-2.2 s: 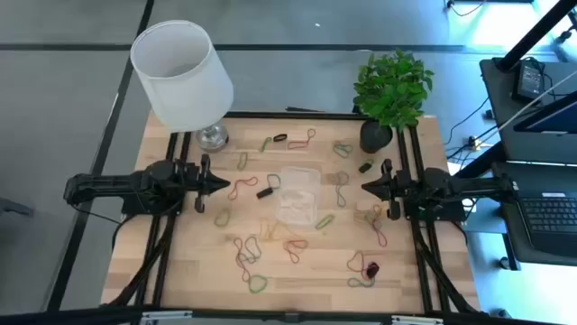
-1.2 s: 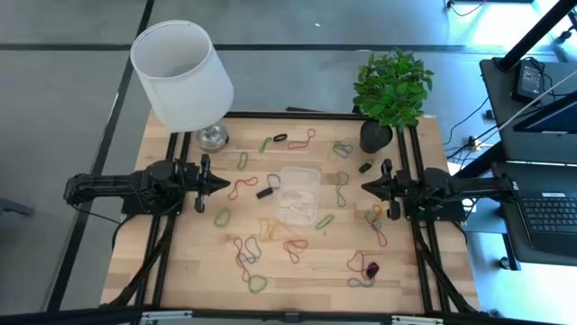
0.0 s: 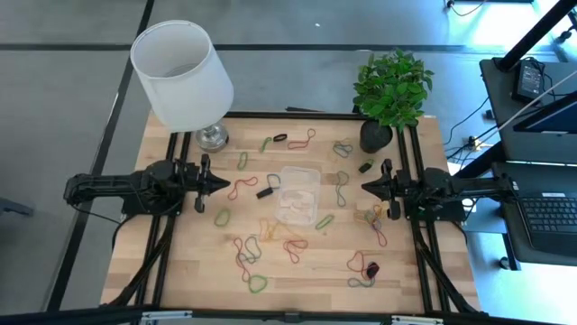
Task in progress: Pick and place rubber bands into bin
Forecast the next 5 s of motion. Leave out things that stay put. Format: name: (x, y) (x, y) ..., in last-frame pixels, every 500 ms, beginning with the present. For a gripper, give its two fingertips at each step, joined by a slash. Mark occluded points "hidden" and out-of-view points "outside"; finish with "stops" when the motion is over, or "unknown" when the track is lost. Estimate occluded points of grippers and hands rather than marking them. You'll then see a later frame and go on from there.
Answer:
robot's right gripper: (362, 187)/(362, 186) (360, 188)/(360, 188) (357, 182)/(357, 182) (349, 165)/(350, 165) (343, 170)/(343, 170) (344, 190)/(349, 189) (338, 198)/(347, 196) (337, 197)/(346, 197) (341, 198)/(346, 198) (345, 202)/(346, 202) (338, 178)/(338, 178)

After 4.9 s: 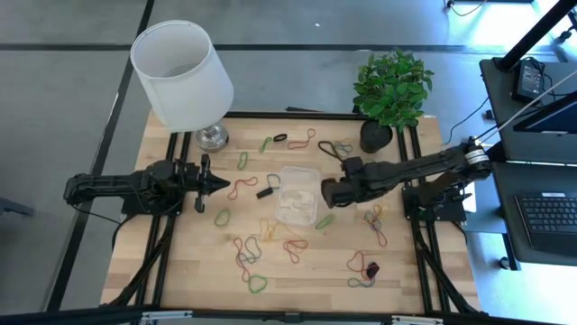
robot's right gripper: (344, 184)/(344, 184) (309, 173)/(309, 173) (295, 193)/(295, 193) (294, 199)/(295, 198) (293, 199)/(297, 196) (297, 188)/(300, 185) (324, 195)/(324, 194) (349, 209)/(349, 209) (352, 209)/(353, 208) (346, 204)/(346, 204) (345, 203)/(345, 203)

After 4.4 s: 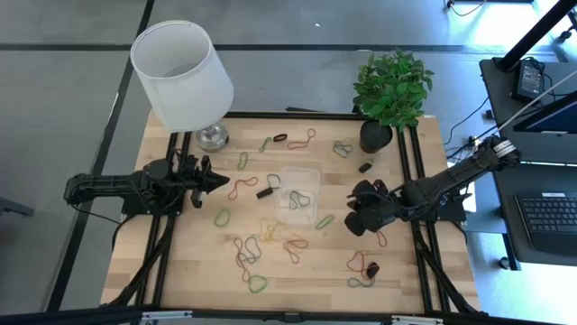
robot's left gripper: (230, 180)/(230, 181) (230, 179)/(230, 180) (229, 179)/(229, 179) (234, 192)/(234, 192) (223, 198)/(223, 199) (219, 205)/(223, 209) (216, 213)/(218, 215) (216, 212)/(221, 216) (218, 216)/(219, 216) (224, 212)/(224, 212) (260, 191)/(260, 191)
robot's right gripper: (347, 205)/(348, 205) (345, 203)/(346, 203) (345, 203)/(345, 202) (354, 210)/(354, 210) (362, 201)/(362, 201) (363, 204)/(363, 204) stops

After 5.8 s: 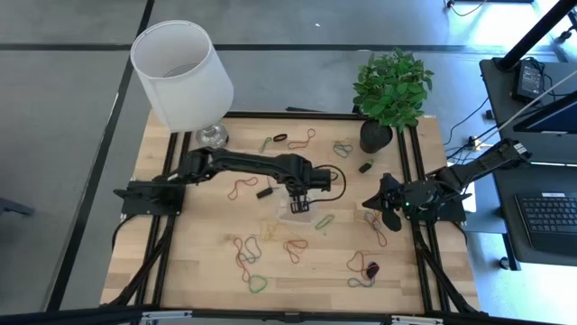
robot's left gripper: (298, 188)/(299, 188) (299, 184)/(300, 190) (300, 170)/(301, 175) (280, 179)/(280, 180) (251, 176)/(251, 176) (242, 180)/(242, 180) stops
robot's right gripper: (363, 206)/(363, 206) (363, 206)/(363, 206) (363, 206)/(363, 206) (353, 198)/(353, 198) (361, 209)/(361, 209) (358, 220)/(361, 219) (354, 222)/(359, 218) (357, 219)/(359, 215) (362, 221)/(362, 220) (367, 216)/(367, 216) (371, 198)/(371, 198)

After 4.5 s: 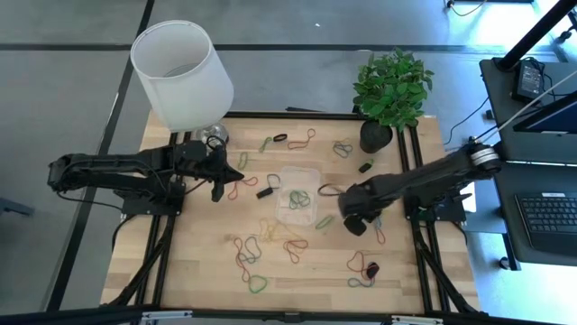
robot's left gripper: (244, 177)/(244, 177) (245, 176)/(245, 177) (244, 176)/(244, 176) (244, 176)/(244, 176) (244, 176)/(244, 176) (244, 176)/(244, 176) (244, 176)/(244, 176) (247, 180)/(247, 181) (263, 186)/(263, 188) (264, 189)/(264, 199) (264, 189)/(266, 199)
robot's right gripper: (367, 216)/(367, 216) (371, 198)/(371, 198) (362, 190)/(362, 190) (318, 175)/(318, 175) (295, 181)/(295, 181) (298, 193)/(299, 193) (298, 195)/(301, 191) (308, 187)/(310, 183) (351, 204)/(353, 201) (358, 211)/(360, 209) (358, 212)/(360, 209)

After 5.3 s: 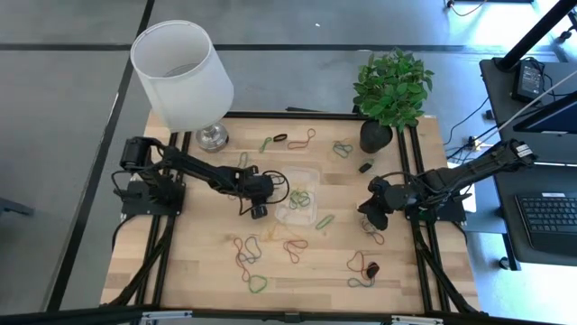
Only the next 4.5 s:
robot's left gripper: (266, 194)/(267, 199) (261, 191)/(261, 191) (299, 185)/(299, 185) (301, 199)/(301, 200) (300, 198)/(300, 205) (302, 186)/(302, 194) (279, 186)/(279, 186) (255, 188)/(255, 188) (246, 189)/(246, 189) (245, 193)/(245, 193)
robot's right gripper: (358, 212)/(360, 209) (358, 212)/(360, 209) (358, 212)/(359, 209) (358, 212)/(359, 209) (358, 212)/(359, 209) (358, 212)/(359, 209) (351, 209)/(352, 208) (346, 213)/(346, 212) (354, 251)/(356, 250) (359, 263)/(367, 261)

